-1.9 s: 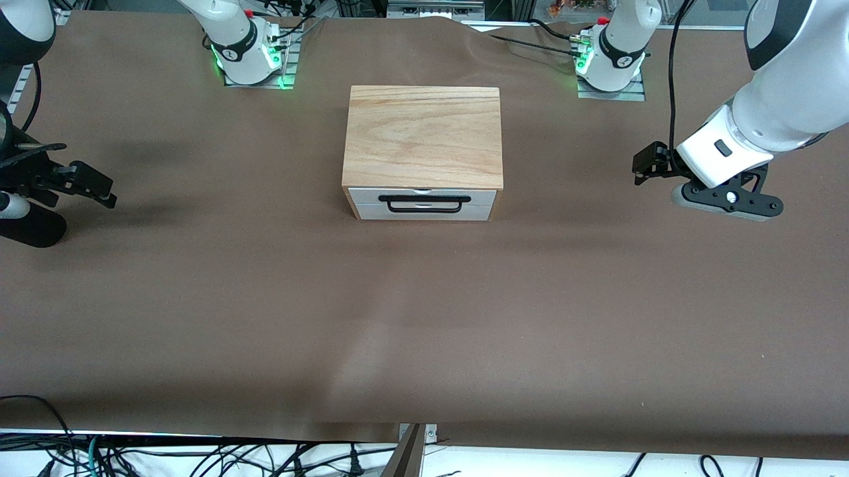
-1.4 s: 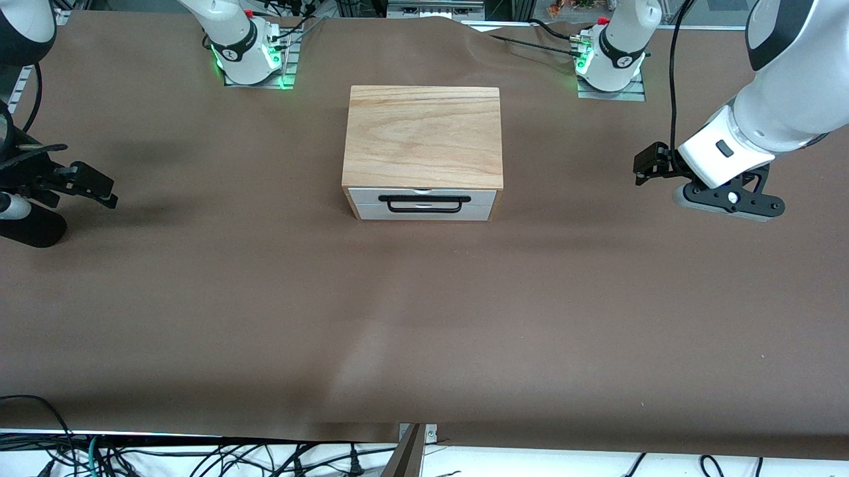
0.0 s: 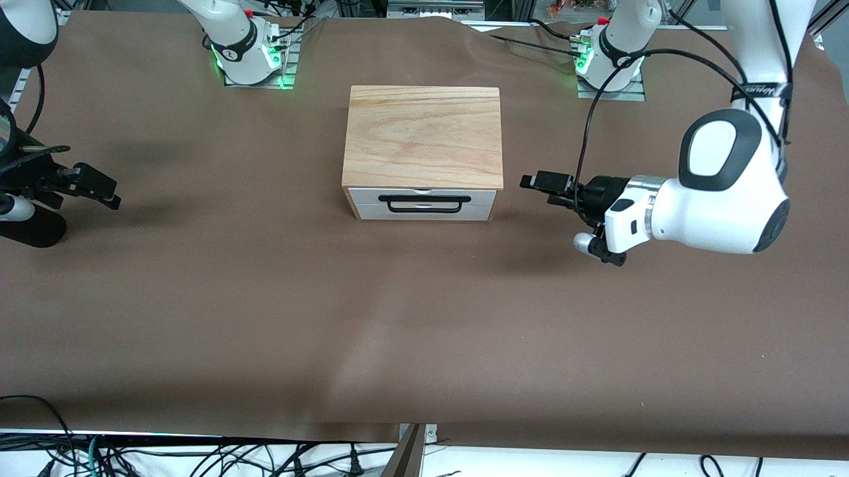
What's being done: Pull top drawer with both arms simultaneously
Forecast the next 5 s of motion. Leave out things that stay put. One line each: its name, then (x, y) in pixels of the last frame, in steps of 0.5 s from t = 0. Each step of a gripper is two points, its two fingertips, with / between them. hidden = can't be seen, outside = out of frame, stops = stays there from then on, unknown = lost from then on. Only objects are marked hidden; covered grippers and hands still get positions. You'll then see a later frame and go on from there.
robot's left gripper: (524, 181)/(549, 195) (510, 191)/(526, 210) (496, 203)/(504, 220) (473, 202)/(477, 214) (460, 198)/(464, 208) (455, 200)/(457, 207) stops
robot's right gripper: (63, 204)/(115, 205) (106, 218)/(154, 217) (204, 225)/(241, 219) (271, 246)/(291, 241) (322, 259)/(330, 252) (367, 250)/(372, 242) (387, 235)/(390, 221) (400, 222)/(402, 207) (400, 207)/(398, 192) (396, 207)/(394, 196) (398, 203)/(398, 199)

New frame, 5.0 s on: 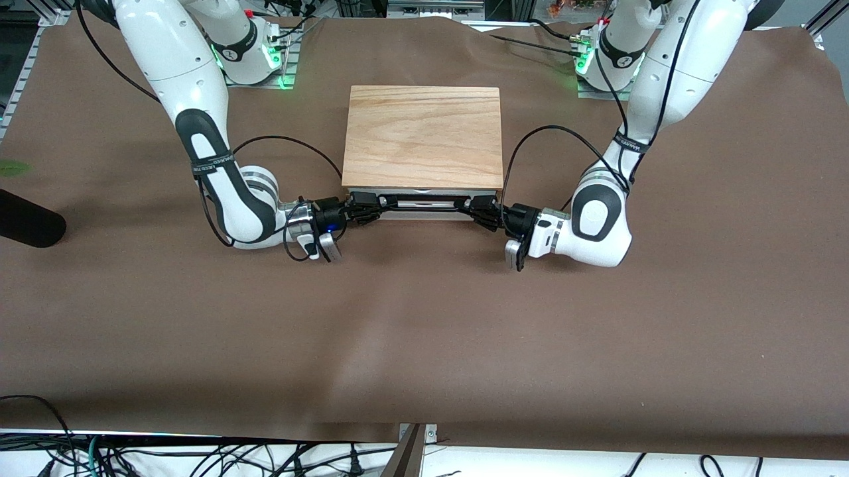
wooden top drawer with white front and black handle: (423, 152) (423, 152) (423, 160) (423, 178) (423, 193) (423, 203) (423, 213) stops
robot's left gripper: (455, 202)/(456, 206) (455, 203)/(456, 206) (456, 213)/(457, 216) (457, 228)/(458, 231) (457, 245)/(458, 248) (458, 263)/(459, 266) (457, 264)/(460, 271) (461, 261)/(467, 275) (481, 269)/(491, 284) (540, 251)/(570, 271) (611, 218)/(660, 233)
robot's right gripper: (398, 203)/(398, 199) (398, 203)/(398, 200) (399, 214)/(399, 211) (399, 230)/(399, 227) (399, 247)/(399, 244) (399, 266)/(399, 263) (398, 271)/(399, 269) (390, 282)/(391, 271) (347, 297)/(356, 284) (278, 319)/(298, 304) (204, 320)/(239, 310)

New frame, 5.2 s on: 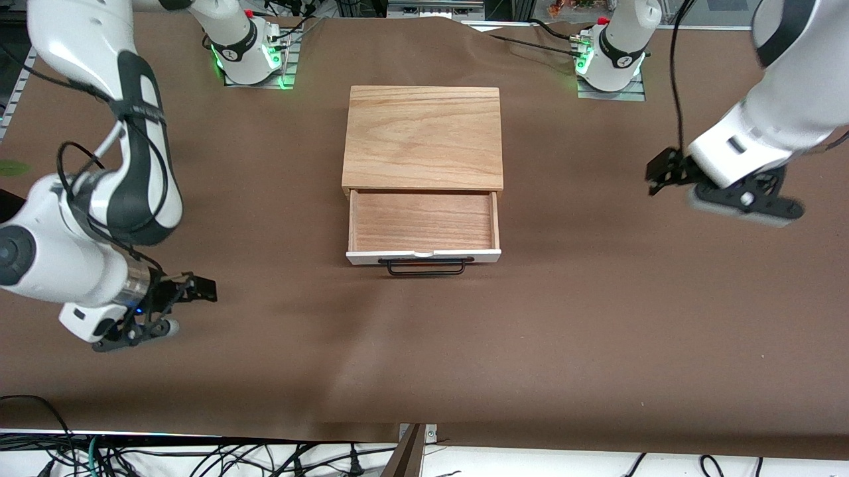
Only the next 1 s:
robot's left gripper: (654, 189)/(708, 200) (675, 158)/(728, 164) (665, 153)/(716, 160)
robot's right gripper: (169, 308)/(211, 297) (79, 267)/(129, 259) (41, 204)/(94, 200)

